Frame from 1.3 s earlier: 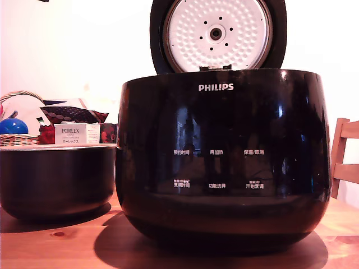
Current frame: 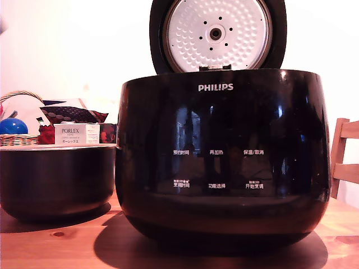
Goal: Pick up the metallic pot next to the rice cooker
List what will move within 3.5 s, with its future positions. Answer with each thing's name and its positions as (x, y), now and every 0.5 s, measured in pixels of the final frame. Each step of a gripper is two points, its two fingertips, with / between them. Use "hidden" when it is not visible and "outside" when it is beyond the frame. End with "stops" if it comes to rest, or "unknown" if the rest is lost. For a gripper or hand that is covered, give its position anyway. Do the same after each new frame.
dark metallic pot: (57, 182) (57, 182) (57, 182) (57, 182) (57, 182) (46, 180) (35, 134) (30, 89)
black robot gripper: outside (10, 89)/(21, 82) (11, 130)/(27, 122) (14, 163)/(32, 154) (24, 170)/(32, 159) (23, 165)/(27, 157) (19, 116)/(24, 109) (15, 65)/(19, 58)

